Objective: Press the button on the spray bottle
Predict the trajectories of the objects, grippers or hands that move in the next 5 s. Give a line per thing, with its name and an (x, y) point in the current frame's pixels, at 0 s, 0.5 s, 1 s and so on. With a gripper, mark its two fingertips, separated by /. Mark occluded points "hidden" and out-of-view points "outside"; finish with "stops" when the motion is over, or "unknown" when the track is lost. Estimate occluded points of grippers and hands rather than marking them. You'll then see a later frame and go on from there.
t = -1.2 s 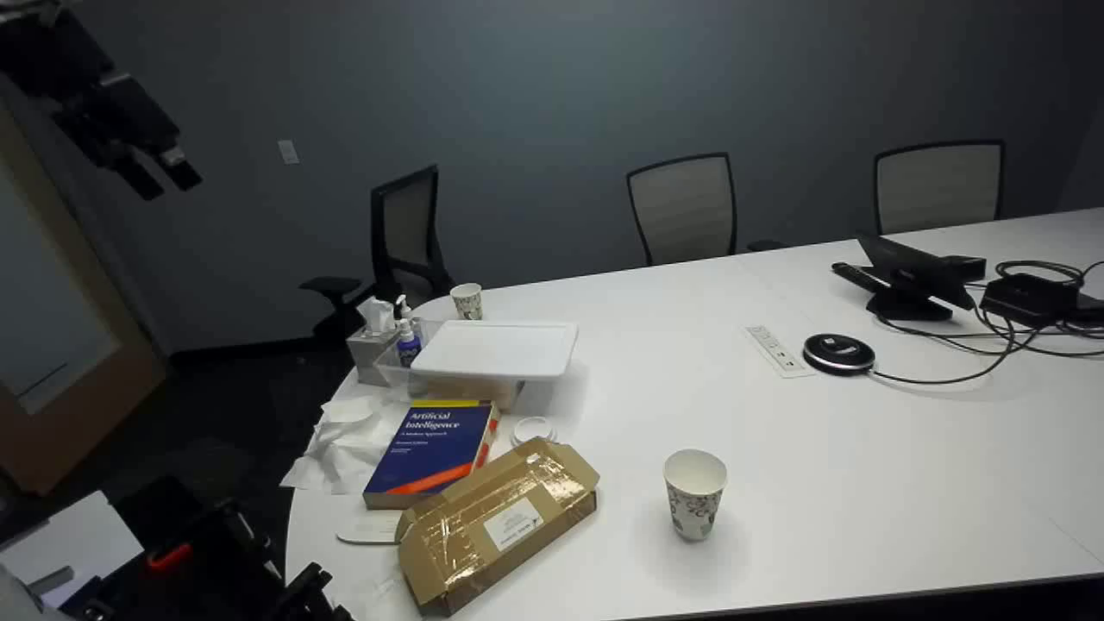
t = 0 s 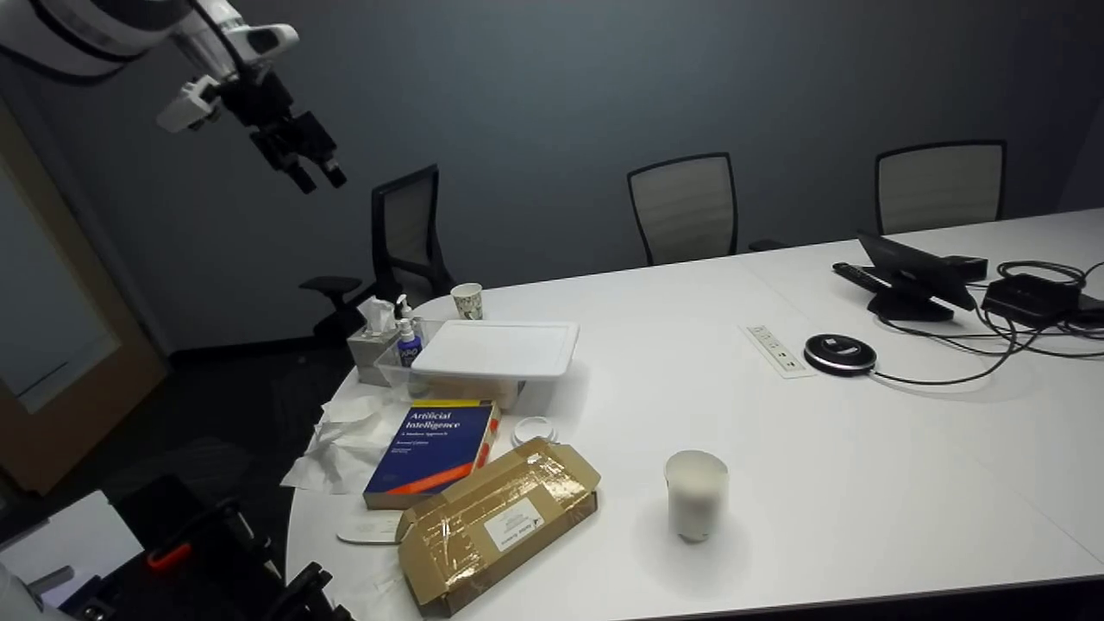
gripper: (340, 185)/(311, 191) (386, 230)/(355, 228) (385, 269)/(358, 264) (385, 289)/(375, 287) (388, 310)/(387, 310) (402, 314)/(401, 314) (404, 316)/(403, 316) (400, 319)/(400, 319) stops

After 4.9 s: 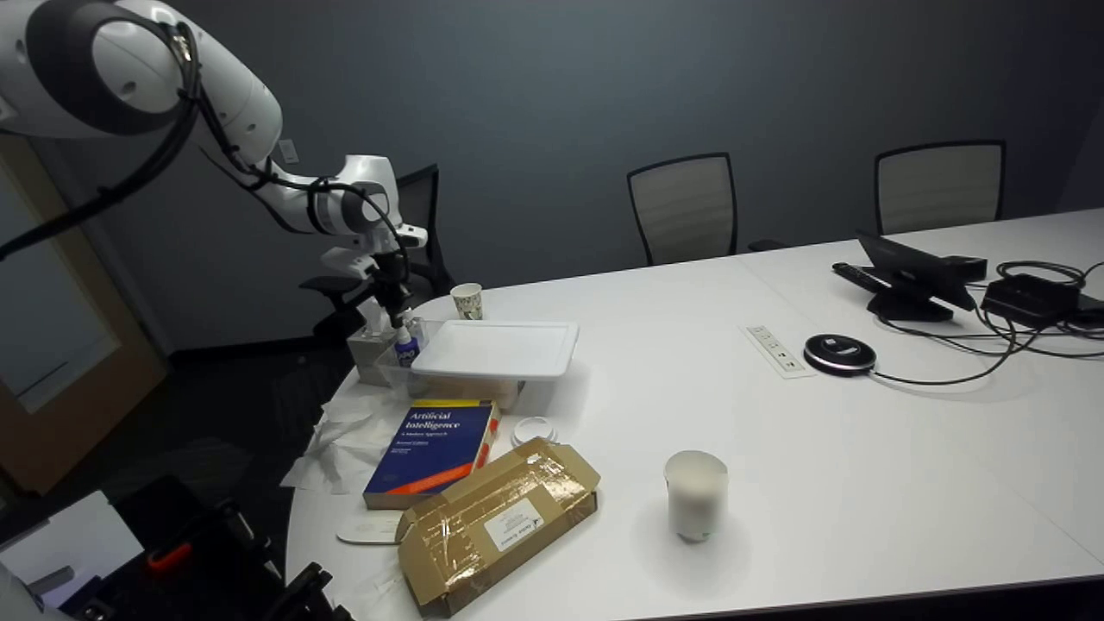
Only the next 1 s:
gripper: (397, 325)/(397, 325) (410, 317)/(410, 317) (419, 278)/(414, 276)

